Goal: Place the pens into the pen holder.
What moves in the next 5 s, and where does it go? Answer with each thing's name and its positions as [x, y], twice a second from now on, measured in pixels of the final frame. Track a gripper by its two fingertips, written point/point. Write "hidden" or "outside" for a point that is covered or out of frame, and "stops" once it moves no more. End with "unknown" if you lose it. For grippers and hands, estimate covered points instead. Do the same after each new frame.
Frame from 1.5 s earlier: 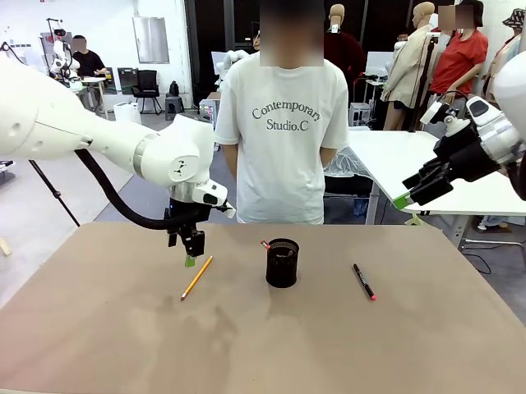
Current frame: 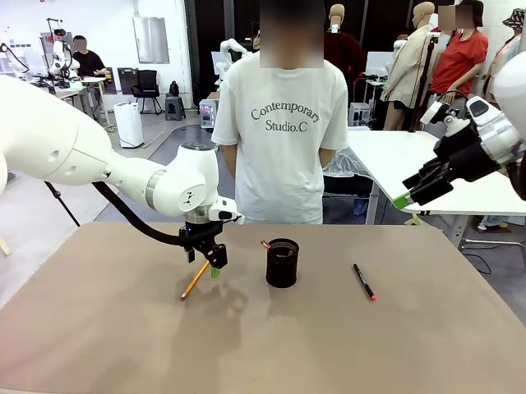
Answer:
yellow pencil: [196, 278] [197, 278] [198, 278] [199, 277] [203, 272] [213, 245] [228, 213] [231, 193] [235, 192] [246, 181] [277, 194]
robot's left gripper: [214, 276]/[193, 261] [217, 278]/[194, 265] [213, 279]/[199, 271] [208, 276]/[205, 274] [211, 273]/[210, 272] [219, 242]/[217, 241] [234, 205]/[233, 204] [235, 186]/[234, 185] [235, 190]/[235, 189] [247, 179]/[247, 177] [275, 188]/[275, 187]

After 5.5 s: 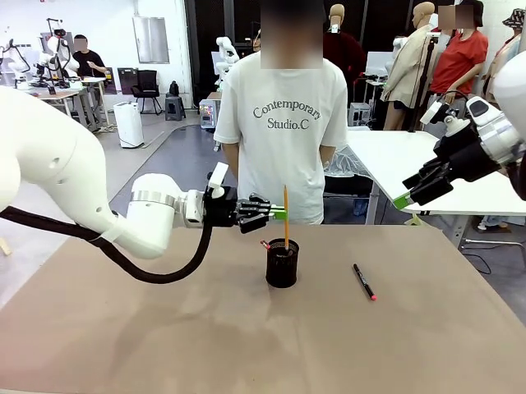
yellow pencil: [286, 219] [283, 222] [284, 234] [289, 248] [292, 253] stops
robot's left gripper: [287, 213]/[288, 212] [283, 217]/[284, 215] [283, 217]/[283, 214] [281, 222]/[282, 206] [277, 224]/[278, 201] [277, 226]/[278, 203] [258, 214]/[262, 192] [219, 211]/[228, 192] [190, 216]/[203, 197] [184, 208]/[192, 188] [184, 208]/[192, 187]

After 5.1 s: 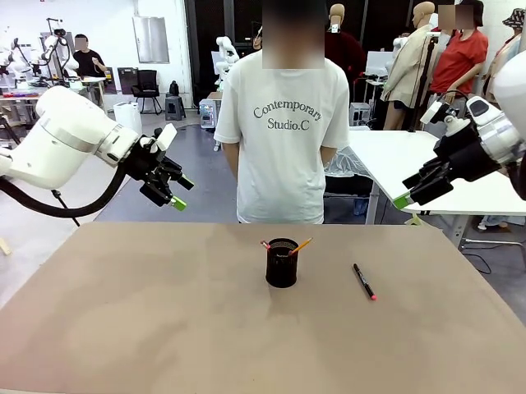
robot's right gripper: [404, 187]/[396, 203] [404, 187]/[396, 203] [404, 187]/[396, 203] [389, 204]/[380, 220] [385, 235]/[367, 250] [390, 246]/[362, 252] [383, 243]/[356, 248] [382, 247]/[355, 251] [382, 260]/[354, 264] [382, 268]/[353, 272] [378, 270]/[352, 274]

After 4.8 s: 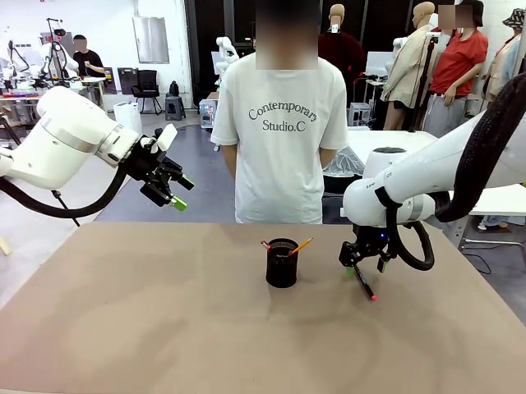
black pen with red ends: [365, 282] [365, 282] [367, 282] [352, 253] [332, 217] [336, 193] [343, 179] [344, 178] [333, 188] [311, 199] [291, 210]
robot's right gripper: [380, 269]/[352, 273] [373, 272]/[355, 275] [365, 273]/[361, 273] [357, 266]/[353, 266] [331, 213]/[329, 211] [330, 183]/[331, 182] [342, 166]/[343, 166] [342, 168]/[343, 168] [335, 175]/[337, 175] [309, 190]/[311, 192] [287, 199]/[288, 201]

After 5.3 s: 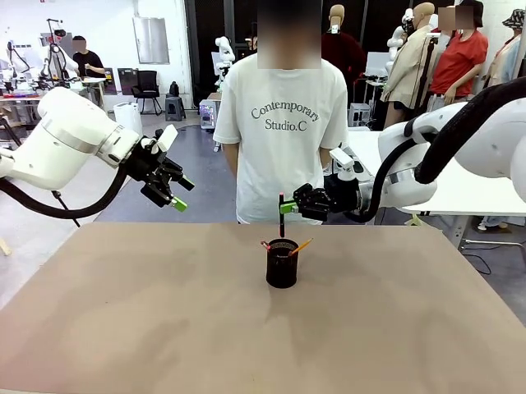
black pen with red ends: [282, 218] [283, 224] [281, 249] [279, 263] stops
robot's right gripper: [282, 206]/[283, 209] [283, 209]/[285, 212] [287, 219]/[289, 222] [286, 211]/[294, 224] [287, 207]/[300, 224] [292, 206]/[305, 222] [318, 195]/[334, 208] [347, 189]/[364, 201] [366, 177]/[379, 191] [378, 172]/[387, 187] [383, 175]/[393, 191]

